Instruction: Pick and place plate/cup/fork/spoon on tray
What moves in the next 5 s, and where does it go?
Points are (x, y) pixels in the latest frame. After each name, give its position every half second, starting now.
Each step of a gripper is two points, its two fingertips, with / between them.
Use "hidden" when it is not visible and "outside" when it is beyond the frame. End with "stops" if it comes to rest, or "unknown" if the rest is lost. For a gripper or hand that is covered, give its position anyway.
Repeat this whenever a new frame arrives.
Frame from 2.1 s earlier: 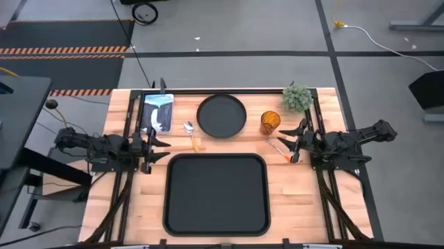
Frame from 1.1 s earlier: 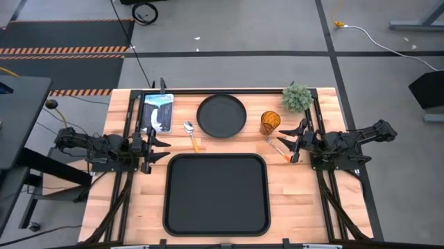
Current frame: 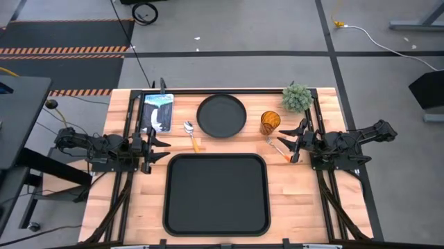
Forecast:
robot's left gripper: (171, 146)/(170, 153) (169, 142)/(168, 149) (171, 139)/(171, 146) (180, 124)/(182, 130) (206, 119)/(209, 125) (239, 120)/(240, 126) (258, 123)/(258, 130) (265, 120)/(263, 129) (267, 121)/(265, 129) (264, 122)/(263, 127) (263, 123)/(261, 126)

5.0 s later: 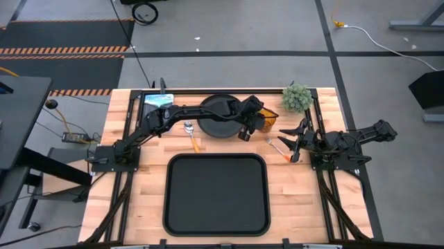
amber plastic cup: (267, 121) (262, 113) (249, 136) (236, 155) (226, 161) (230, 163) (246, 166) (253, 162) stops
robot's left gripper: (263, 123)/(261, 126) (261, 120)/(261, 121) (247, 139)/(247, 140) (229, 165)/(229, 166) (226, 169)/(226, 170) (231, 171)/(232, 171) (255, 175)/(255, 175) (256, 172)/(256, 172) (255, 171)/(255, 173) (258, 166)/(259, 172) (230, 152)/(231, 156)

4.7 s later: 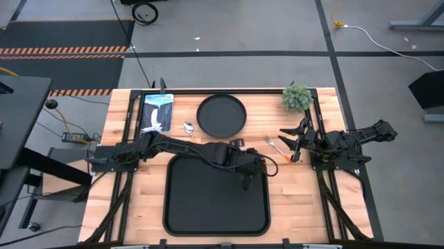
round black plate: (221, 116) (221, 116) (221, 116) (221, 116) (221, 116) (219, 130) (215, 148) (208, 177) (210, 183) (212, 186) (214, 188)
robot's left gripper: (248, 160)/(249, 166) (224, 149)/(224, 152) (208, 140)/(208, 140) (218, 135)/(218, 140) (217, 134)/(217, 140) (216, 134)/(216, 134) (219, 170)/(219, 171) (214, 204)/(215, 204) (221, 213)/(222, 213) (223, 202)/(227, 209) (180, 174)/(185, 177)

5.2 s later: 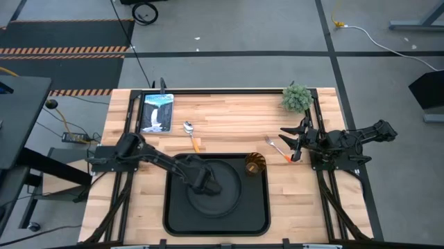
round black plate: (214, 188) (225, 194) (237, 201) stops
robot's left gripper: (180, 171)/(184, 174) (194, 178)/(195, 180) (207, 189)/(208, 190) (215, 162)/(216, 163) (239, 122)/(239, 124) (244, 125)/(243, 126) (221, 148)/(221, 149) (204, 156)/(204, 156) (200, 158)/(200, 158) (195, 164)/(195, 164) (195, 165)/(195, 165)
robot's right gripper: (278, 135)/(280, 129) (279, 135)/(280, 129) (279, 135)/(280, 129) (279, 135)/(280, 129) (279, 135)/(280, 129) (280, 133)/(281, 128) (277, 136)/(279, 133) (276, 151)/(279, 147) (276, 147)/(279, 143) stops

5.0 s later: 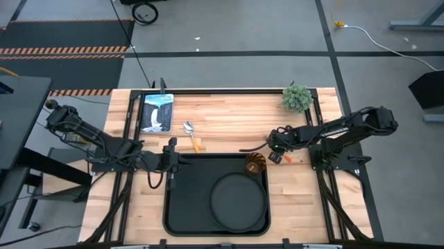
fork with orange handle: (278, 150) (267, 137) (255, 124) (242, 125) (230, 140) (224, 152) (226, 157) (228, 158) (226, 160) (213, 174) (199, 189)
robot's left gripper: (195, 165)/(195, 165) (195, 165)/(195, 165) (198, 155)/(199, 159) (212, 143)/(216, 151) (226, 143)/(230, 151) (232, 151)/(234, 158) (233, 159)/(233, 163) (232, 159)/(233, 162) (232, 161)/(232, 163) (213, 183)/(213, 185) (199, 198)/(199, 200)
robot's right gripper: (275, 148)/(277, 144) (276, 144)/(276, 144) (259, 125)/(259, 125) (238, 120)/(238, 120) (226, 140)/(226, 140) (225, 151)/(225, 151) (226, 158)/(226, 158) (228, 157)/(228, 155) (227, 162)/(231, 151) (239, 182)/(239, 169) (248, 181)/(248, 168)

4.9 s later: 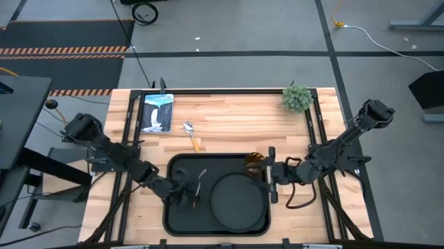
fork with orange handle: (198, 188) (200, 193) (203, 197) (207, 199) (210, 200) (210, 200) (210, 200) (211, 198) (207, 194) stops
robot's left gripper: (200, 199)/(200, 200) (200, 208)/(201, 209) (204, 208)/(205, 209) (203, 212)/(204, 213) (199, 212)/(200, 214) (203, 184)/(204, 190) (213, 176)/(213, 182) (214, 181)/(213, 186) (209, 182)/(208, 187) (209, 181)/(208, 186) (213, 178)/(212, 183)

